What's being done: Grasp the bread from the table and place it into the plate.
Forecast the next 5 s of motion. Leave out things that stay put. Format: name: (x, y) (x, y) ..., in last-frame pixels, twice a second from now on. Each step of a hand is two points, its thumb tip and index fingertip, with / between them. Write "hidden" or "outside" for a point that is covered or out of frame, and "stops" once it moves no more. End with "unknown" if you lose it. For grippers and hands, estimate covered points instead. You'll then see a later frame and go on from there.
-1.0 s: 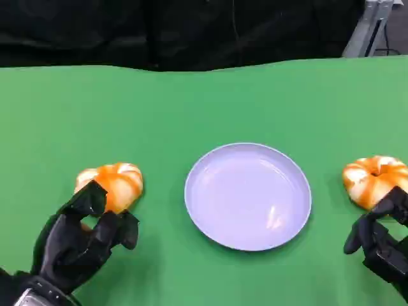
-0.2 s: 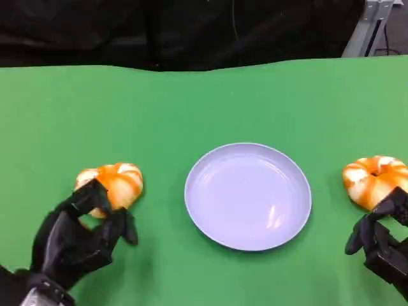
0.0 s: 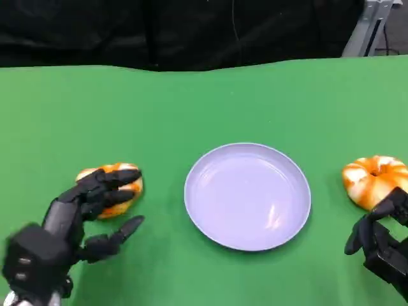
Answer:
round orange-striped bread: (109, 190) (109, 190) (109, 190) (109, 190) (111, 189) (120, 173) (144, 129) (213, 121) (248, 161) (244, 172) (241, 183)
left black robot hand: (142, 219)/(139, 173) (139, 221)/(128, 150) (129, 210)/(126, 149) (125, 208)/(126, 164) (126, 201)/(129, 166) (136, 185)/(140, 158) (160, 146)/(160, 119) (223, 147)/(229, 115) (254, 184)/(265, 155) (251, 197)/(262, 167) (248, 208)/(260, 176)

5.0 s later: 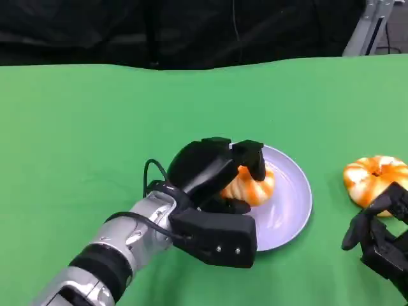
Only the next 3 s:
round orange-striped bread: (241, 182) (240, 194) (240, 199) stops
left black robot hand: (248, 208)/(260, 178) (247, 207)/(264, 146) (218, 216)/(230, 150) (170, 231)/(169, 177) (115, 255)/(104, 207) (102, 256)/(88, 206) (105, 256)/(90, 207)

